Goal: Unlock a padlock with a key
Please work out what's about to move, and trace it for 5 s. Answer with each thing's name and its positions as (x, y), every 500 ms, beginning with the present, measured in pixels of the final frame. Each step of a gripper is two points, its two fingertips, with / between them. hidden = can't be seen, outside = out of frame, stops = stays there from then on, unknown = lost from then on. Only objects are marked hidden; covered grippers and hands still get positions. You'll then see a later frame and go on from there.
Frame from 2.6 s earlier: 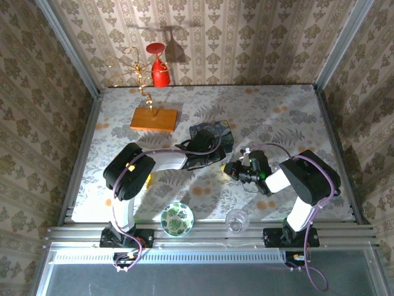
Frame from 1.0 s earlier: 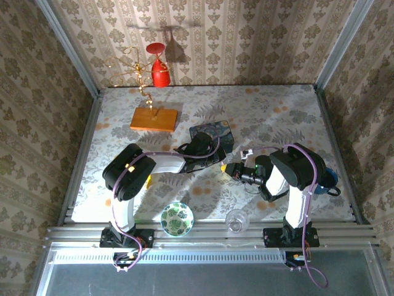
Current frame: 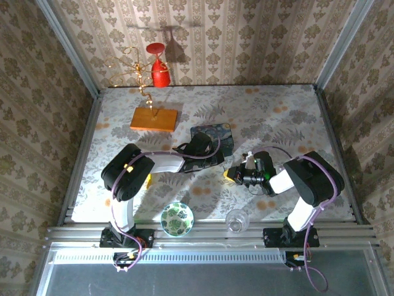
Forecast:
robot's right gripper: (225, 172)/(225, 172) (224, 172)/(224, 172) (224, 172)/(224, 172) (224, 170)/(224, 170) (225, 168)/(225, 168) (225, 168)/(225, 168) (225, 168)/(225, 168) (225, 167)/(225, 167) (224, 167)/(224, 167) (223, 166)/(223, 166) (222, 164)/(222, 164)

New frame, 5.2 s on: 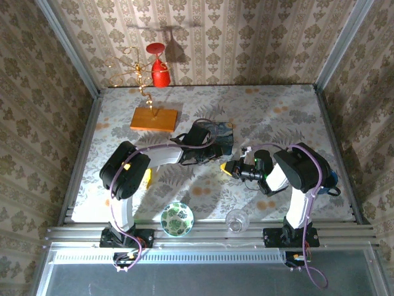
small silver key: (220, 162) (220, 160) (220, 158) (221, 158) (222, 156) (220, 154) (220, 152) (221, 152) (221, 153) (221, 155) (222, 156)
robot's left gripper: (218, 157)/(222, 155) (218, 156)/(223, 154) (219, 154)/(223, 152) (219, 153)/(224, 151) (221, 152)/(226, 150) (220, 152)/(224, 149) (219, 148)/(224, 145) (220, 149)/(225, 146) (221, 150)/(225, 148) (220, 151)/(224, 149) (222, 154)/(226, 152)
robot's right gripper: (222, 163)/(222, 163) (222, 162)/(222, 162) (223, 160)/(223, 160) (223, 159)/(223, 159) (225, 157)/(225, 157) (221, 155)/(221, 155) (222, 151)/(222, 151) (222, 153)/(222, 153) (222, 154)/(222, 154) stops

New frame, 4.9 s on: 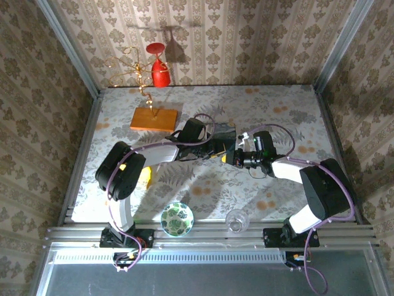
robot's right gripper: (224, 156)/(224, 156) (223, 156)/(223, 156) (229, 149)/(231, 149) (236, 150)/(239, 151) (232, 166)/(235, 167) (224, 163)/(227, 164) (226, 163)/(226, 163) (225, 161)/(225, 161) (223, 160)/(223, 160) stops

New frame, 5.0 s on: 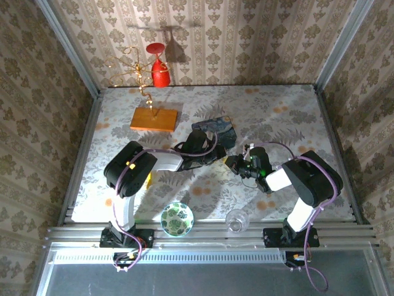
small silver key: (224, 159) (224, 158) (226, 158) (225, 160) (223, 160) (222, 160) (222, 160) (223, 157) (225, 153) (224, 148) (222, 144)
robot's left gripper: (223, 157)/(227, 154) (224, 155)/(225, 154) (225, 155)/(226, 154) (226, 155)/(227, 154) (227, 156)/(228, 155) (227, 156)/(228, 156) (226, 156)/(227, 155) (225, 155)/(225, 154) (216, 162)/(227, 154) (207, 162)/(222, 153) (199, 151)/(217, 145)
robot's right gripper: (224, 158)/(224, 158) (224, 156)/(226, 158) (231, 157)/(235, 157) (225, 159)/(229, 158) (225, 160)/(230, 158) (226, 158)/(229, 156) (226, 157)/(227, 157) (224, 156)/(224, 156) (224, 153)/(224, 153) (225, 152)/(228, 155) (231, 145)/(236, 147)

